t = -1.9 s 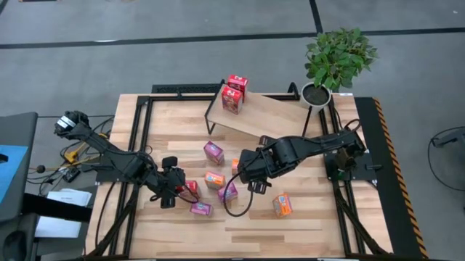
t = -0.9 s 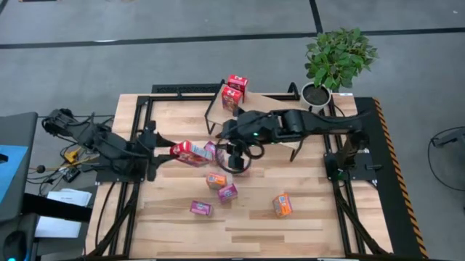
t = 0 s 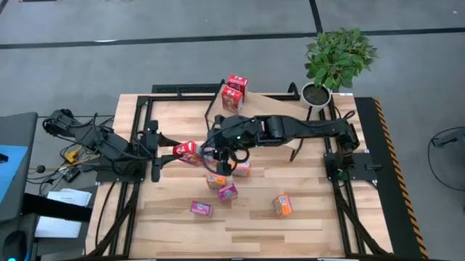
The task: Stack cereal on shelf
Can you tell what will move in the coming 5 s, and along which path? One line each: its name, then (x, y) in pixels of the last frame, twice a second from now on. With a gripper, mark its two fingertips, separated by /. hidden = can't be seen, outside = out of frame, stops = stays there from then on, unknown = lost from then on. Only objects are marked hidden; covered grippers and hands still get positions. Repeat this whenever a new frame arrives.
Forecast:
red cereal box: (190, 154) (188, 153) (187, 151) (185, 149) (177, 149) (181, 144) (181, 139) (183, 137) (185, 137) (182, 136) (187, 133)
robot's left gripper: (183, 144)/(184, 154) (183, 141)/(185, 151) (179, 138)/(179, 148) (179, 136)/(179, 146) (180, 135)/(180, 146) (182, 132)/(182, 143) (177, 125)/(178, 136) (182, 127)/(183, 138) (185, 125)/(186, 137) (186, 124)/(188, 136) (187, 122)/(189, 133)
robot's right gripper: (201, 155)/(201, 148) (202, 154)/(202, 147) (208, 147)/(208, 143) (203, 145)/(203, 143) (197, 149)/(197, 148) (196, 145)/(195, 144) (201, 137)/(201, 125) (197, 138)/(196, 120) (201, 138)/(201, 121) (195, 145)/(194, 129) (193, 143)/(192, 127)

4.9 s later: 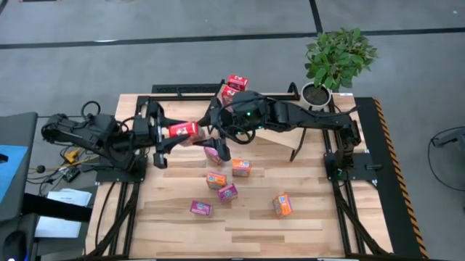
red cereal box: (187, 133) (188, 133) (201, 122) (215, 112) (226, 105) (230, 114) (230, 112) stops
robot's left gripper: (187, 122)/(189, 134) (187, 119)/(189, 130) (177, 104)/(183, 121) (156, 93)/(164, 109) (158, 97)/(166, 114) (161, 100)/(168, 116) (167, 102)/(174, 118) stops
robot's right gripper: (193, 143)/(192, 127) (193, 138)/(192, 129) (193, 129)/(193, 121) (200, 116)/(200, 109) (236, 106)/(237, 100) (240, 118)/(242, 112) (230, 113)/(234, 108) (231, 109)/(235, 104) (228, 112)/(232, 107) (228, 113)/(232, 108) (229, 118)/(235, 111)

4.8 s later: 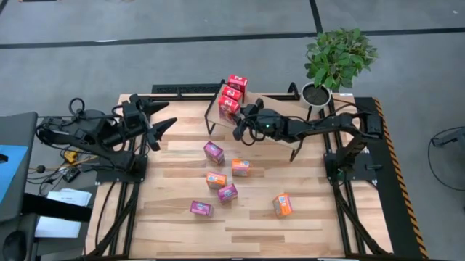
robot's left gripper: (169, 102)/(176, 117) (171, 103)/(178, 119) (172, 104)/(179, 120) (172, 105)/(179, 120) (175, 107)/(182, 122) (204, 126)/(209, 139) (224, 131)/(224, 132) (228, 123)/(228, 123) (225, 114)/(225, 114) (224, 109)/(224, 109) (220, 112)/(220, 112)
robot's right gripper: (229, 115)/(234, 109) (232, 120)/(239, 112) (237, 118)/(243, 111) (232, 126)/(234, 123) (232, 120)/(232, 119) (232, 118)/(233, 117) (231, 121)/(232, 120) (232, 122)/(233, 122) (236, 118)/(236, 118) (236, 118)/(236, 118) (243, 134)/(244, 131)

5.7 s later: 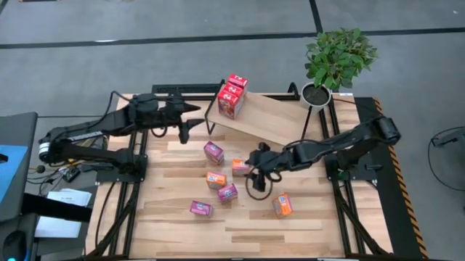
orange cereal box: (241, 168) (241, 168) (241, 168) (240, 168) (248, 147) (266, 111) (267, 97) (262, 95) stops
robot's left gripper: (201, 108)/(205, 119) (198, 117)/(201, 128) (197, 118)/(201, 129) (197, 118)/(201, 129) (197, 118)/(201, 130) (197, 118)/(201, 129) (197, 116)/(201, 128) stops
robot's right gripper: (243, 175)/(245, 162) (242, 172)/(245, 160) (241, 172)/(245, 160) (242, 169)/(244, 162) (245, 157)/(247, 152) (270, 106)/(274, 102) (270, 95)/(273, 91) (264, 92)/(266, 88) (263, 93)/(266, 88) (262, 95)/(266, 87) (261, 89)/(266, 79)

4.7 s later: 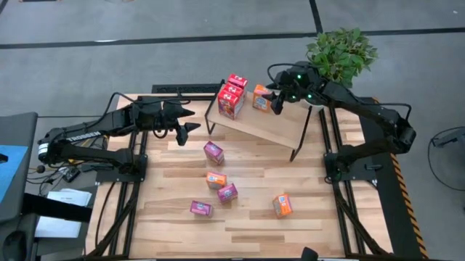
orange cereal box: (283, 205) (283, 205) (283, 205) (283, 205) (283, 205) (283, 205) hidden hidden hidden hidden (258, 117)
robot's left gripper: (195, 113)/(200, 124) (195, 113)/(200, 124) (195, 113)/(200, 124) (194, 112)/(200, 123) (194, 113)/(200, 124) (195, 116)/(199, 127) (192, 120)/(197, 130) stops
robot's right gripper: (261, 96)/(266, 87) (268, 88)/(273, 80) (276, 101)/(277, 100) (269, 101)/(270, 100) (285, 133)/(286, 131) (296, 189)/(304, 181) (281, 207)/(292, 199) (281, 208)/(292, 201) (280, 203)/(287, 198) (273, 174)/(277, 169) (263, 119)/(266, 114)

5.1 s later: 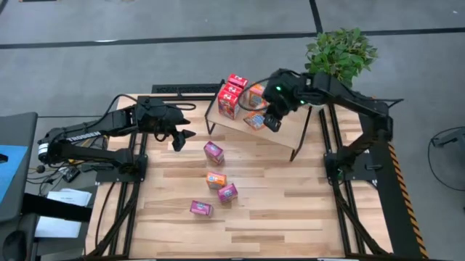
orange cereal box: (258, 117) (260, 113) (261, 112) (261, 111) (260, 111) (259, 110) (257, 109) (255, 107) stops
robot's right gripper: (263, 116)/(266, 111) (260, 113)/(262, 107) (261, 110)/(263, 101) (262, 108)/(265, 98) (277, 111)/(279, 106) (276, 115)/(276, 115) (269, 110)/(269, 109) (264, 108)/(265, 107) (249, 146)/(249, 144) (218, 176)/(219, 165) (213, 179)/(214, 168)

